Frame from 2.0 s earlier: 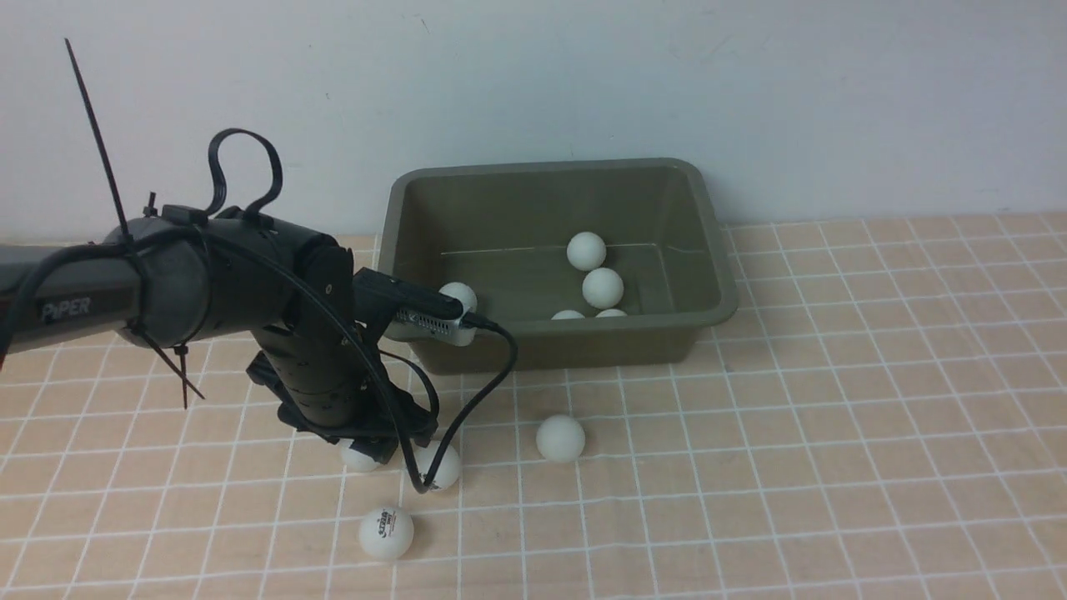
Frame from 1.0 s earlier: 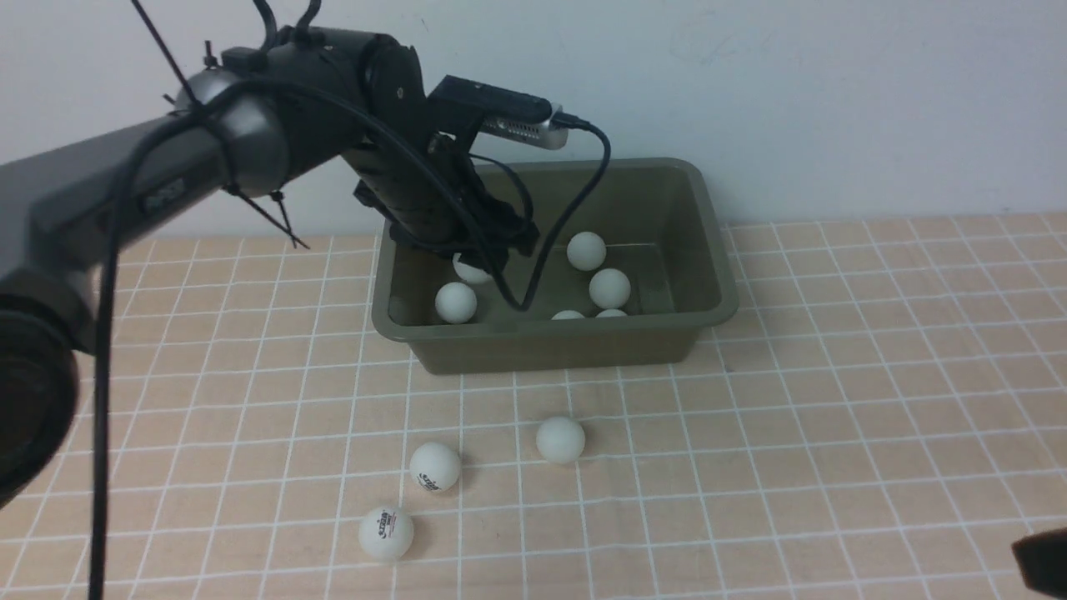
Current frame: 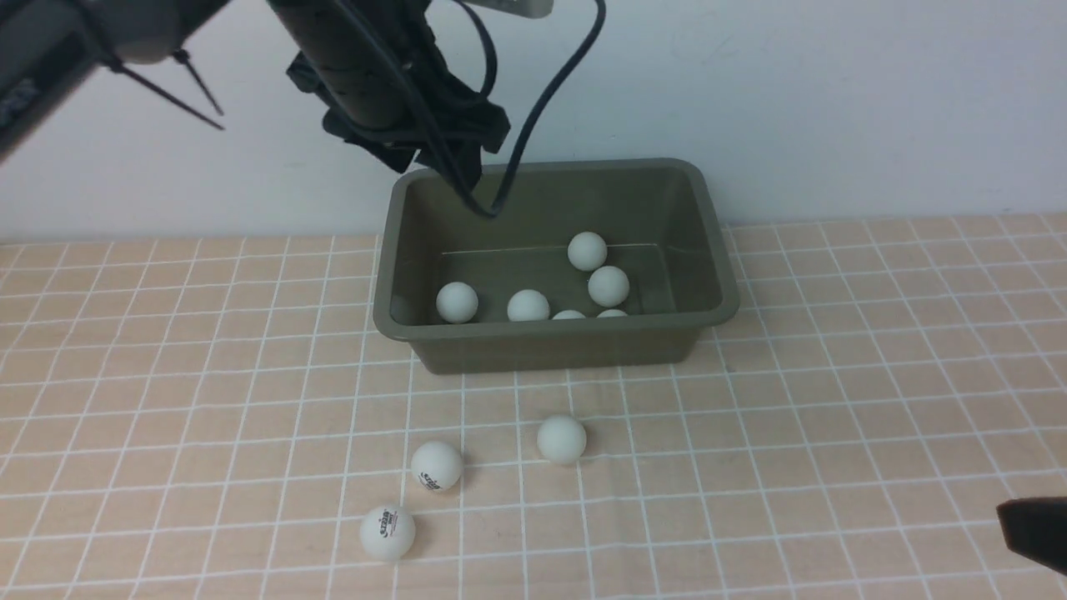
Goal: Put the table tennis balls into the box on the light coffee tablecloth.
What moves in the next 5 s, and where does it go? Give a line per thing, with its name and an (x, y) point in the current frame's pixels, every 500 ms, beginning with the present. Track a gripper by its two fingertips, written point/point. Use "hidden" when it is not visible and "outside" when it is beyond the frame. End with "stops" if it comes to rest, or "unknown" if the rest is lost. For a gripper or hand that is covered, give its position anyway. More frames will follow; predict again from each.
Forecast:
white table tennis ball: (527, 308) (526, 307) (525, 307) (525, 307) (525, 307) (525, 307) (525, 307) (549, 301) (569, 293) (572, 290) (574, 300)
white table tennis ball with logo: (387, 532) (387, 532) (387, 532) hidden hidden hidden (502, 253) (494, 262) (502, 262) (541, 265) (563, 272)
robot's left gripper: (411, 160)/(467, 180) (285, 440)/(347, 466) (333, 493)/(387, 518) (358, 495)/(410, 518) (362, 522)/(412, 545) (321, 517)/(361, 544) (467, 209)/(506, 228) (484, 234)/(535, 260) (428, 174)/(493, 199) (357, 420)/(421, 454) (404, 453)/(464, 481)
robot's right gripper: (1022, 520)/outside (1025, 510)/outside (1019, 509)/outside (1013, 507)/outside (1013, 507)/outside (1013, 506)/outside (1014, 495)/outside stops

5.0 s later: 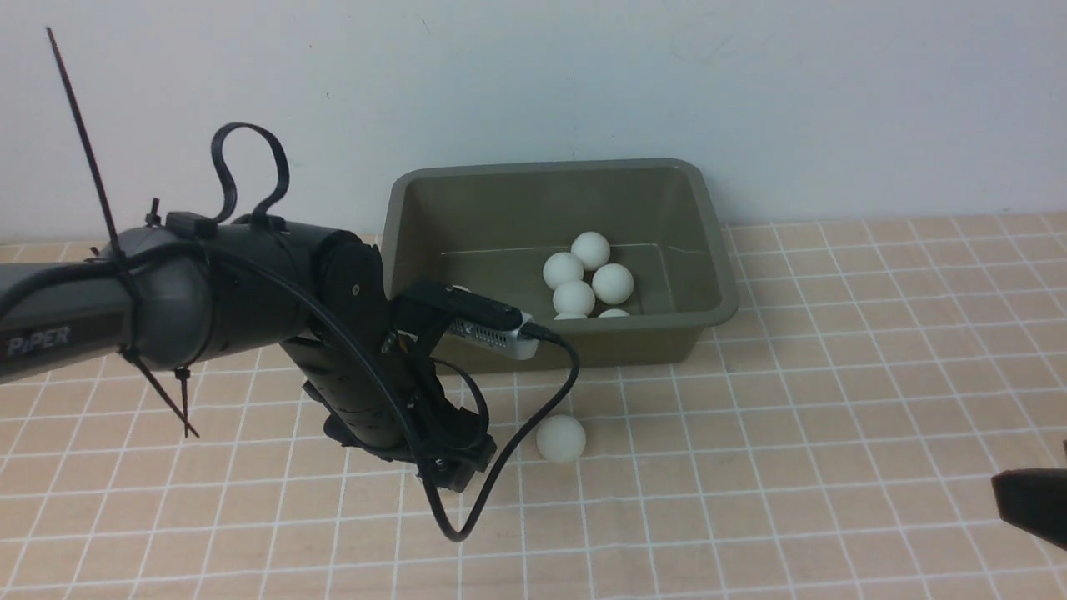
robot's left gripper: (404, 453)/(464, 481) (417, 470)/(457, 490) (428, 278)/(471, 301) (495, 267)/(531, 288) (482, 268)/(533, 297) (345, 54)/(374, 66) outside outside outside outside outside
robot's right gripper: (1015, 490)/outside (1011, 502)/outside (1010, 501)/outside (1008, 499)/(1065, 471) (988, 482)/(1045, 458) (836, 438)/(878, 427) (634, 441)/(678, 422) (600, 418)/(645, 399) (534, 423)/(577, 402) (554, 452)/(591, 431) (438, 364)/(475, 343)

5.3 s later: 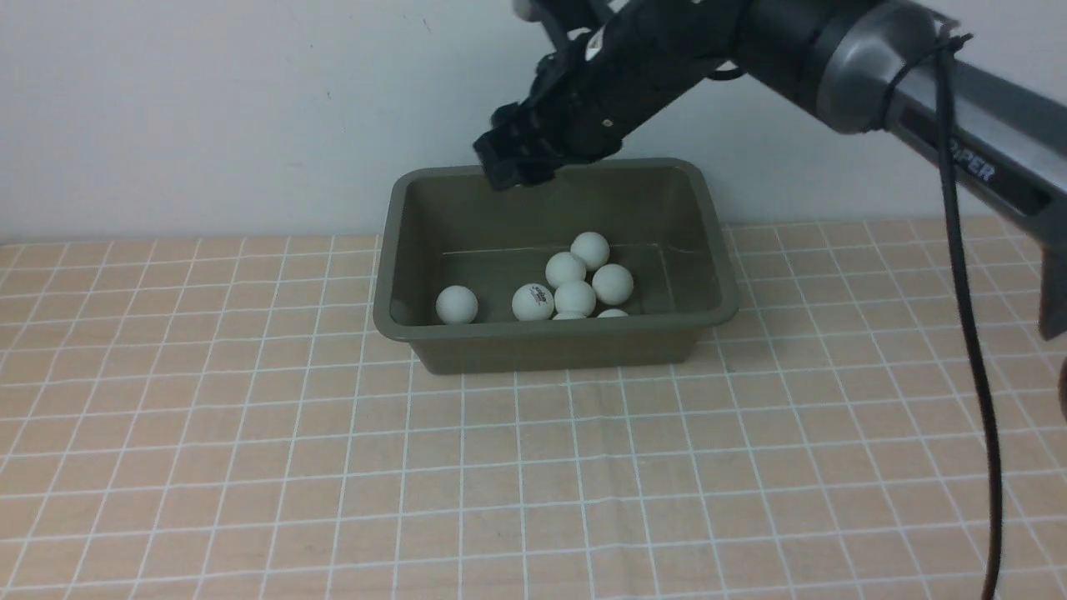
robot's left gripper: outside outside outside outside (52, 320)/(52, 321) (49, 441)/(52, 442) (57, 460)/(60, 461) stops
robot's right gripper: (501, 173)/(541, 159) (568, 275)/(603, 267) (572, 269)/(616, 259) outside outside outside outside outside outside outside outside

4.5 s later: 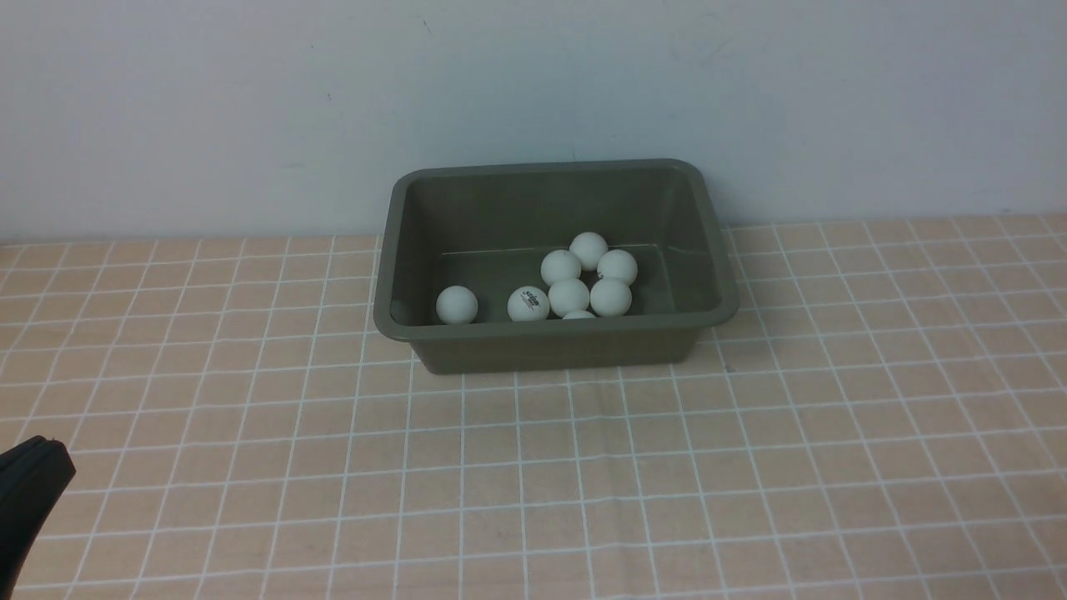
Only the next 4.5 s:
robot's left gripper: (58, 461)/(61, 462) (58, 461)/(61, 462) outside (1, 594)/(4, 594) outside stops

